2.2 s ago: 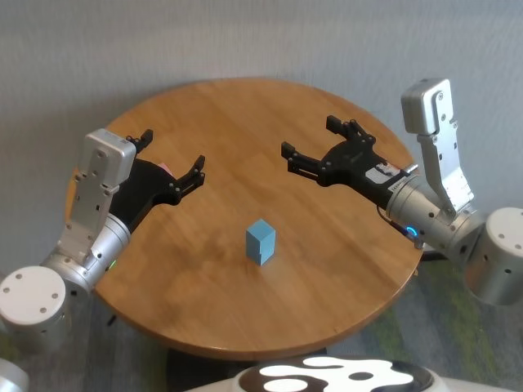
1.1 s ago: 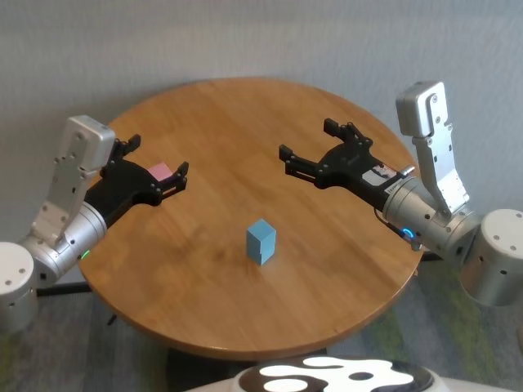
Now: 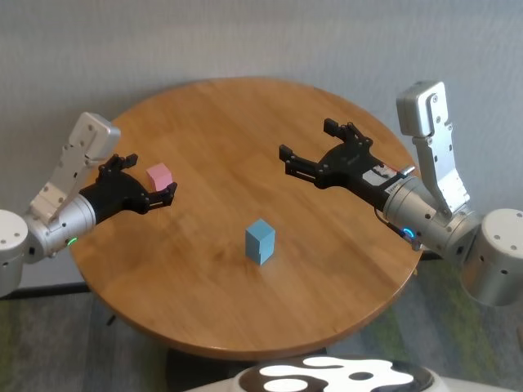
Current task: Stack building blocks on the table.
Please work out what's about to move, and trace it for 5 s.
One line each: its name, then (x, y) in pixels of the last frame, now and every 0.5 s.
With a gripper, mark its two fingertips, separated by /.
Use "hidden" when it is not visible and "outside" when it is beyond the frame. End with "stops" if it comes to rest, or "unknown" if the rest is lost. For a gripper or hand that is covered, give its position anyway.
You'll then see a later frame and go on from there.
left gripper: (135, 156)/(174, 185) (137, 157)/(176, 185) (139, 147)/(177, 174) (141, 150)/(177, 177) (144, 153)/(178, 180) (146, 157)/(180, 183) (150, 164)/(183, 188) (151, 170)/(185, 193) (150, 173)/(183, 196) (150, 172)/(182, 194) (153, 173)/(180, 191)

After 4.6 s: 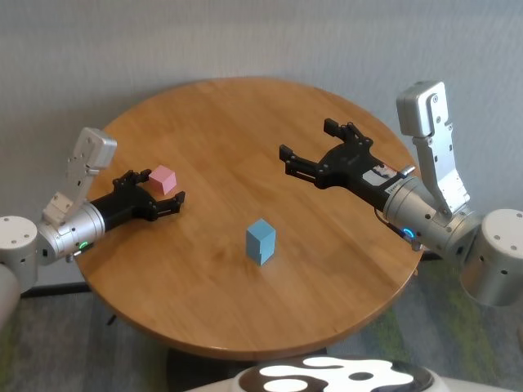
pink cube block: (162, 180) (163, 180) (168, 182) (166, 186) (168, 189) (185, 189) (213, 194) (244, 210) (248, 214) (252, 217) (253, 217)
left gripper: (150, 171)/(182, 194) (154, 173)/(180, 190) (157, 176)/(175, 187) (156, 179)/(174, 191) (157, 181)/(176, 194) (174, 179)/(192, 196) (202, 183)/(220, 203) (234, 197)/(250, 219) (239, 201)/(255, 223) (244, 206)/(259, 226) (245, 205)/(260, 226)

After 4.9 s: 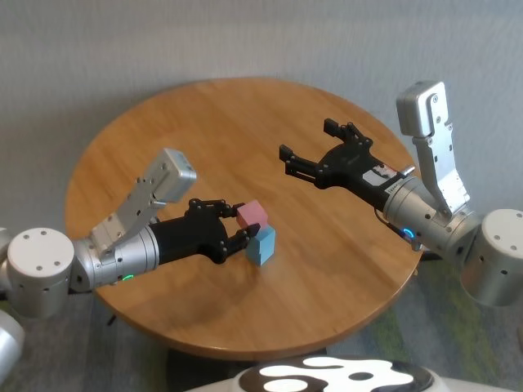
pink cube block: (252, 217) (258, 216) (262, 216) (263, 220) (265, 223) stops
left gripper: (244, 206)/(259, 226) (249, 204)/(265, 225) (253, 205)/(269, 225) (255, 209)/(270, 229) (257, 212)/(271, 232) (256, 212)/(270, 230) (253, 211)/(269, 229) (252, 209)/(271, 233) (249, 204)/(274, 236) (233, 188)/(266, 225) (202, 160)/(242, 195)

